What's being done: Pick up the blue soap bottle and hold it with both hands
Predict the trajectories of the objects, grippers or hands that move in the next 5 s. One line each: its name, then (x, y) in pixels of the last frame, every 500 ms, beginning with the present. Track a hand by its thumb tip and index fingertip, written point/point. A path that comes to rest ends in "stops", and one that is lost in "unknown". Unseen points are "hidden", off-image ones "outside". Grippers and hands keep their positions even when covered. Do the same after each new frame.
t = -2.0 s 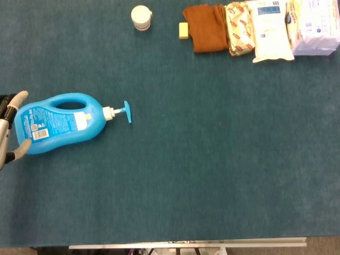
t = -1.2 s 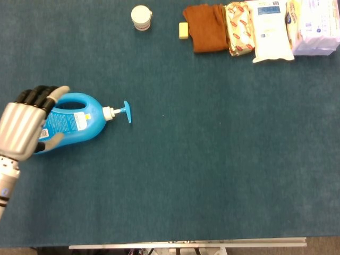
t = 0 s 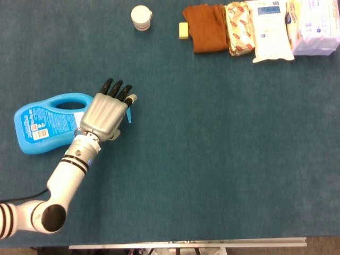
blue soap bottle with pump: (64, 123) (61, 123) (60, 125) (56, 126) (55, 125) (64, 119) (73, 105) (79, 79) (76, 72) (92, 86) (120, 107)
left robot hand: (119, 131)/(135, 98) (107, 123)/(118, 97) (109, 131)/(121, 108) (102, 132)/(113, 112) (104, 130)/(113, 114) (114, 118)/(117, 103) (108, 99)/(106, 82) (83, 63)/(83, 58) (71, 52)/(70, 50) (86, 66)/(85, 64) (113, 89)/(112, 85)
right robot hand: outside outside outside outside outside outside outside outside (320, 110)/(312, 75) (279, 111)/(266, 77) (235, 107)/(221, 72)

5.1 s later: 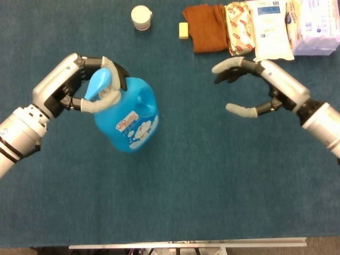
blue soap bottle with pump: (125, 112) (133, 117) (134, 116) (139, 116) (142, 114) (143, 110) (138, 106) (136, 102) (141, 103) (147, 106) (154, 109)
left robot hand: (118, 93)/(117, 89) (127, 99)/(126, 96) (128, 97)/(127, 94) (132, 97)/(132, 93) (137, 94)/(136, 90) (138, 89)/(137, 85) (138, 85)/(136, 82) (140, 83)/(139, 80) stops
right robot hand: (227, 106)/(212, 71) (204, 110)/(189, 78) (188, 115)/(173, 84) (184, 103)/(168, 72) (175, 104)/(157, 73) (170, 99)/(154, 70) (166, 98)/(154, 73) (159, 101)/(151, 72) (158, 97)/(152, 72) (159, 94)/(154, 71) (163, 95)/(154, 71)

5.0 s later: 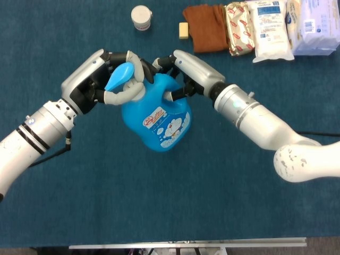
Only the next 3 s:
blue soap bottle with pump: (154, 109) (154, 108) (166, 102) (170, 102) (176, 100) (198, 94) (224, 94)
left robot hand: (141, 84)/(140, 81) (141, 82)/(150, 75) (129, 65)/(158, 63) (117, 53)/(149, 49) (102, 39)/(132, 33) (90, 44)/(111, 28) (94, 78)/(101, 43)
right robot hand: (163, 95)/(154, 71) (166, 95)/(155, 71) (171, 93)/(153, 75) (175, 92)/(158, 74) (184, 90)/(168, 70) (212, 85)/(195, 61) (242, 87)/(228, 58)

